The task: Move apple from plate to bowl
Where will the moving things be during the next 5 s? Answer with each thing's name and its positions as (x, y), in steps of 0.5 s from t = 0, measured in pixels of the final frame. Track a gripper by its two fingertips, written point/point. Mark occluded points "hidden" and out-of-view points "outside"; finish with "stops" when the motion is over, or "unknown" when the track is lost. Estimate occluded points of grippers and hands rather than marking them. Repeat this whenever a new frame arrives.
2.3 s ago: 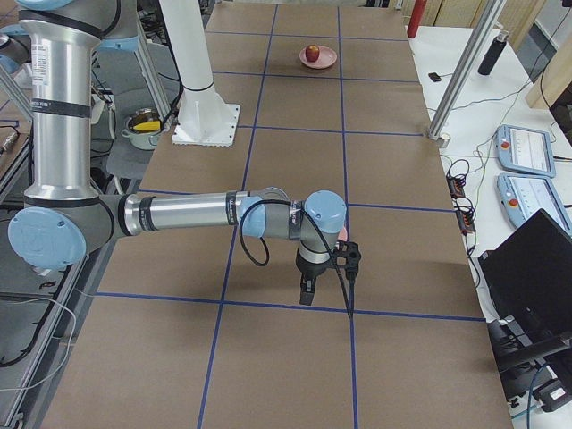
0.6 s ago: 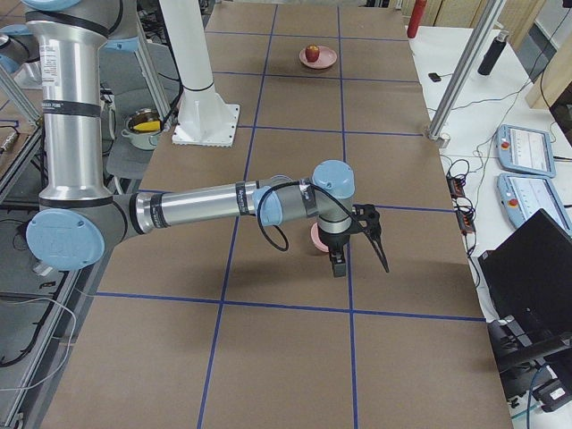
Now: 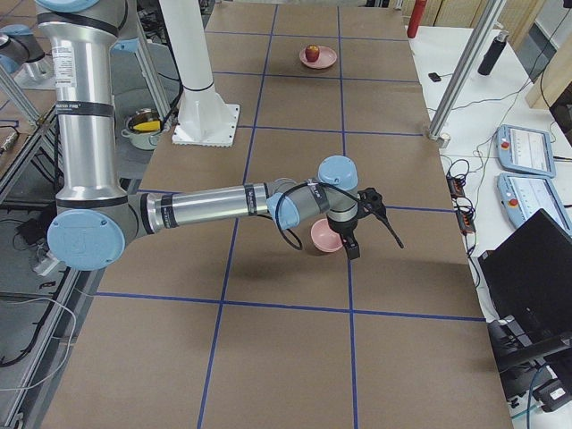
robot's left gripper: outside outside outside outside (339, 6)/(339, 14) (329, 24)/(331, 32) (323, 35)/(324, 44) (319, 40)/(319, 49) (316, 43)/(316, 53) stops
robot's right gripper: (340, 231)/(351, 256) (341, 229)/(351, 254) (329, 236)/(337, 260) (326, 239)/(331, 256) (332, 227)/(332, 228) (341, 201)/(341, 202) (347, 176)/(347, 177) (349, 160)/(349, 161) (346, 148)/(346, 149) (344, 142)/(344, 143) (341, 138)/(341, 139)

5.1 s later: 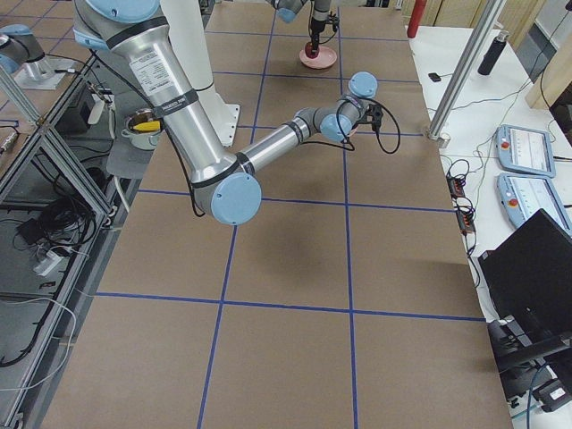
red apple: (312, 51) (315, 50) (318, 50) (321, 49) (323, 59) (326, 72) (333, 94) (331, 107) (330, 114) (330, 118) (331, 121)
robot's left gripper: (313, 44)/(313, 52) (319, 41)/(320, 49) (321, 42)/(322, 51) (323, 43)/(324, 51) (324, 50)/(326, 58) (325, 67)/(329, 75) (334, 90)/(338, 99) (332, 107)/(335, 116) (329, 111)/(332, 120) (330, 112)/(335, 123) (336, 104)/(341, 115)
robot's right gripper: (340, 137)/(340, 138) (335, 132)/(335, 133) (341, 130)/(341, 130) (336, 129)/(336, 129) (335, 124)/(335, 132) (348, 118)/(347, 136) (349, 140)/(350, 158) (347, 158)/(350, 178) (350, 161)/(352, 181) (354, 167)/(355, 188) (358, 179)/(359, 201)

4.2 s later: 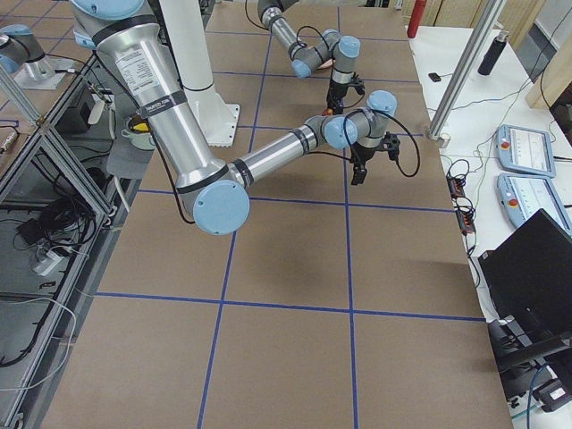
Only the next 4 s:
robot's left gripper: (329, 112)/(333, 122) (332, 111)/(336, 122) (341, 88)/(344, 98) (345, 41)/(344, 50) outside/(343, 8) outside stops
robot's right gripper: (352, 163)/(354, 183) (356, 171)/(357, 192) (356, 196)/(358, 219) (348, 230)/(352, 255) (342, 247)/(345, 273) (335, 260)/(334, 289) (332, 265)/(331, 294) (331, 271)/(329, 301) (330, 273)/(327, 303)

